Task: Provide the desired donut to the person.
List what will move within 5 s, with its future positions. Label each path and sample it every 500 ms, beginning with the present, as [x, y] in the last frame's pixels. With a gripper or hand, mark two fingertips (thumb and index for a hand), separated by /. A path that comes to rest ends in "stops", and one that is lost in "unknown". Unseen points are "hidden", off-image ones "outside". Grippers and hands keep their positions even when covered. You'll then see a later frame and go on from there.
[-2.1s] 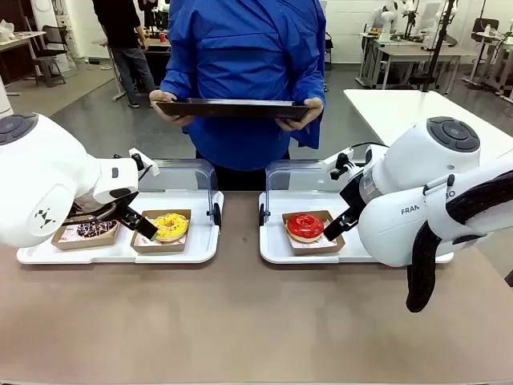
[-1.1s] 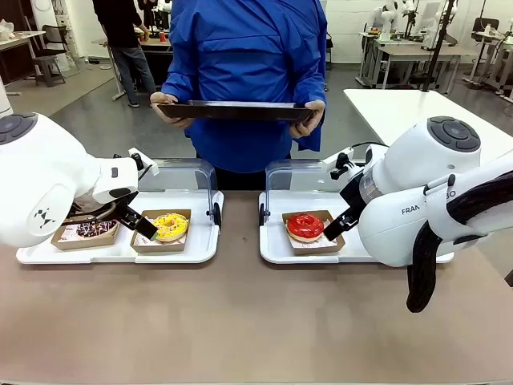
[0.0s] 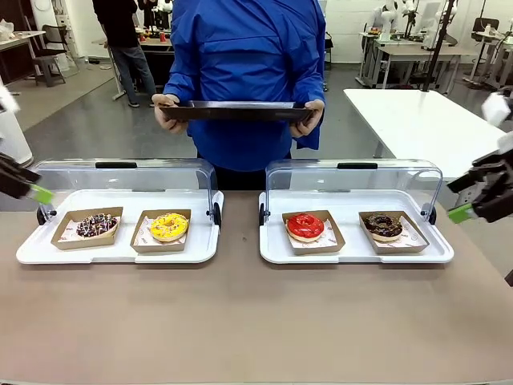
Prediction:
hand on the right: [305, 105]/[297, 124] [303, 106]/[294, 125] [303, 105]/[293, 124] [301, 104]/[292, 124] [298, 104]/[289, 124] [323, 123]/[326, 136] [369, 148]/[392, 155] [371, 151]/[398, 159] stops
robot's left gripper: [49, 200]/[37, 182] outside outside outside stops
robot's right gripper: [453, 189]/[451, 217] [456, 179]/[453, 204] [456, 169]/[451, 192] [455, 162]/[451, 187] [456, 161]/[451, 185] [457, 162]/[452, 187] [457, 162]/[452, 187] [457, 162]/[452, 187] [457, 162]/[452, 187] [448, 175]/[443, 202] [428, 220]/[431, 249]

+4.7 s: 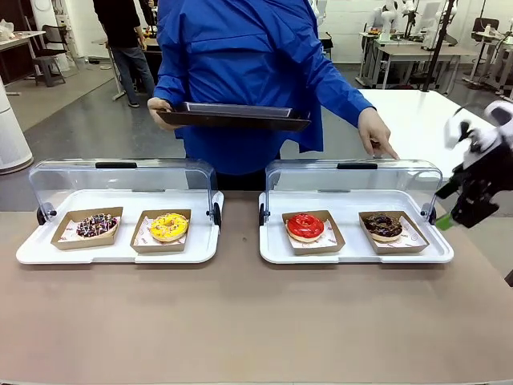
chocolate donut in cardboard box: [393, 231] [393, 231] [393, 231] [393, 231] [394, 231] [395, 230] [398, 217] [402, 195] [407, 178] stops
black serving tray: [234, 116] [233, 117] [232, 117] [232, 118] [232, 118] [233, 117] [233, 117] [232, 117] [229, 118] [231, 127] [237, 140]
hand on the left: [171, 108]/[176, 126] [170, 109]/[174, 127] [169, 110]/[173, 128] [168, 111]/[172, 129] [169, 110]/[173, 128] [170, 109]/[174, 127] [169, 109]/[174, 127] [169, 110]/[173, 127] [168, 111]/[172, 129] [167, 118]/[170, 136] [168, 126]/[168, 145]
hand on the right: [371, 153]/[398, 159] [371, 153]/[398, 159] [371, 153]/[398, 159] [371, 153]/[398, 159] [371, 153]/[398, 159] [372, 153]/[398, 159] [368, 149]/[391, 155] [362, 143]/[379, 148] [327, 123]/[336, 138] [300, 117]/[306, 137] [307, 132]/[315, 147]
robot's right gripper: [440, 196]/[439, 224] [422, 226]/[427, 256] [418, 227]/[426, 257] [417, 242]/[419, 249] [416, 245]/[417, 247] [417, 246]/[417, 247] [442, 229]/[442, 229] [452, 195]/[453, 195] [444, 196]/[445, 196] stops

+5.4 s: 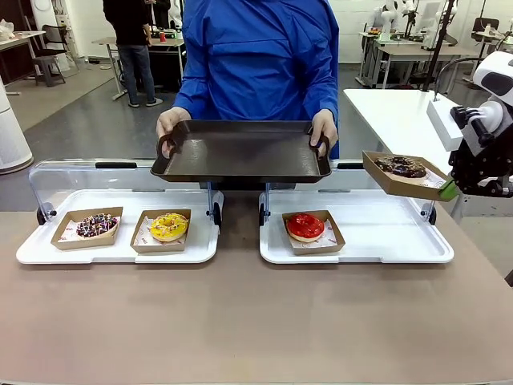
chocolate donut in cardboard box: [407, 175] [371, 152] [334, 128] [303, 113] [292, 126] [281, 140] [277, 137] [273, 129] [269, 124] [272, 119] [281, 116]
black serving tray: [242, 151] [242, 151] [243, 151] [243, 152] [243, 152] [243, 152] [241, 146] [239, 135] [237, 128] [240, 124] [250, 120]
hand on the left: [169, 132]/[167, 153] [168, 133]/[167, 153] [167, 133]/[168, 153] [166, 134]/[168, 153] [166, 134]/[168, 153] [166, 134]/[168, 153] [165, 129]/[168, 147] [168, 118]/[166, 132] [172, 113]/[165, 122] [176, 112]/[169, 118] [184, 111]/[177, 116]
hand on the right: [313, 144]/[322, 154] [314, 142]/[322, 154] [315, 140]/[322, 155] [316, 138]/[322, 155] [318, 137]/[322, 155] [320, 136]/[322, 155] [318, 131]/[319, 149] [316, 124]/[317, 138] [316, 119]/[316, 132] [315, 116]/[315, 131] [315, 116]/[322, 130]
robot's right gripper: [445, 194]/[445, 195] [445, 194]/[445, 195] [419, 171]/[419, 172] [316, 122]/[316, 123] [299, 151]/[299, 151] [296, 136]/[296, 162] [296, 141]/[297, 161] [297, 137]/[300, 163] [301, 136]/[304, 161] [299, 136]/[302, 161] [316, 120]/[312, 145]

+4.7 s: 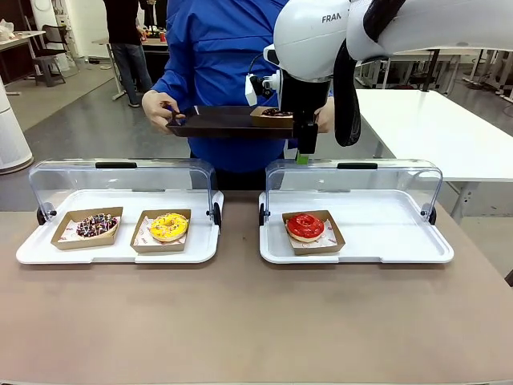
chocolate donut in cardboard box: [274, 117] [286, 115] [289, 116] [286, 116] [289, 116] [293, 116] [296, 117] [295, 118] [289, 117] [286, 117] [290, 115]
black serving tray: [242, 122] [256, 120] [258, 121] [256, 122] [259, 122] [265, 123] [268, 125] [268, 126] [262, 125] stops
hand on the left: [178, 111]/[171, 117] [188, 110]/[181, 115] [192, 112]/[186, 117] [191, 112]/[185, 117] [191, 116]/[184, 123] [186, 133]/[176, 146] [182, 142]/[166, 156] [177, 145]/[162, 158] stops
hand on the right: [315, 115]/[316, 131] [315, 117]/[325, 129] [316, 121]/[327, 132] [314, 122]/[324, 134] [316, 121]/[327, 132] [318, 121]/[330, 130] [321, 122]/[334, 130] [321, 123]/[335, 132] [316, 122]/[329, 131] [312, 121]/[325, 129] [317, 119]/[329, 127]
robot's left gripper: outside outside outside outside outside outside outside outside outside [64, 201]/[62, 168] [136, 252]/[140, 218]
robot's right gripper: [299, 136]/[302, 161] [364, 106]/[357, 131] [449, 147]/[445, 174] [464, 145]/[455, 170] [463, 128]/[454, 153] stops

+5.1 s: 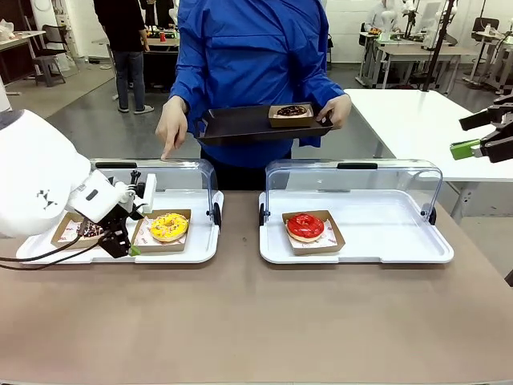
chocolate donut in cardboard box: [291, 115] [291, 114] [290, 115] [288, 115] [286, 115] [284, 115] [282, 115] [279, 117] [275, 119] [273, 123] [276, 133]
yellow sprinkled donut in cardboard box: [162, 230] [162, 230] [162, 230] [165, 228] [164, 225] [158, 218] [143, 202] [113, 185] [83, 167] [71, 161] [71, 161]
black serving tray: [264, 124] [264, 123] [263, 123] [260, 123] [257, 124] [256, 124] [253, 124] [248, 125] [244, 126] [241, 129] [241, 139]
hand on the left: [178, 147]/[163, 159] [178, 148]/[163, 159] [178, 148]/[163, 159] [177, 148]/[163, 159] [176, 148]/[163, 159] [175, 148]/[163, 159] [174, 144]/[165, 155] [173, 134]/[169, 144] [172, 125]/[174, 134] [167, 123]/[172, 132] [164, 126]/[169, 141]
hand on the right: [317, 119]/[329, 127] [317, 118]/[329, 127] [317, 119]/[329, 128] [314, 119]/[326, 128] [312, 119]/[324, 128] [311, 119]/[322, 128] [309, 119]/[320, 128] [306, 121]/[317, 130] [303, 122]/[314, 131] [302, 123]/[315, 133] [307, 131]/[320, 142]
robot's left gripper: [137, 252]/[140, 219] [137, 250]/[140, 219] [141, 247]/[143, 227] [140, 248]/[142, 234] [141, 244]/[142, 241] [142, 240]/[142, 240] [123, 223]/[123, 223] [34, 198]/[35, 197] [28, 188]/[29, 187] stops

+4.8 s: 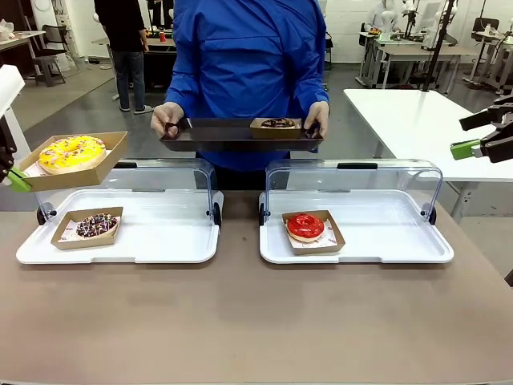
chocolate donut in cardboard box: [276, 128] [277, 140] [277, 141] [277, 141] [277, 141] [277, 141] [276, 141] [275, 140] [274, 140] [277, 132] [280, 125]
yellow sprinkled donut in cardboard box: [71, 161] [71, 161] [71, 161] [91, 141] [136, 135] [188, 133] [208, 134] [208, 136] [208, 138] [212, 132] [217, 125]
black serving tray: [241, 134] [240, 148] [240, 149] [240, 150] [240, 150] [239, 149] [238, 149] [238, 148] [237, 147] [241, 140] [245, 132]
hand on the left: [164, 126]/[171, 136] [163, 127]/[168, 149] [161, 133]/[166, 152] [159, 134]/[165, 153] [158, 134]/[164, 153] [157, 135]/[163, 153] [156, 135]/[162, 153] [156, 134]/[162, 152] [155, 134]/[161, 152] [157, 127]/[163, 144] [159, 120]/[164, 136]
hand on the right: [306, 127]/[320, 136] [308, 137]/[321, 151] [308, 137]/[323, 152] [308, 136]/[324, 151] [309, 135]/[324, 151] [309, 135]/[324, 150] [308, 134]/[323, 150] [306, 132]/[322, 149] [305, 131]/[321, 148] [305, 122]/[319, 139] [305, 113]/[318, 130]
robot's left gripper: [28, 189]/[28, 189] [28, 189]/[28, 189] [28, 189]/[28, 189] [40, 177]/[40, 176] [145, 130]/[145, 129] [176, 137]/[177, 137] [184, 150]/[190, 133] [177, 152]/[186, 129] stops

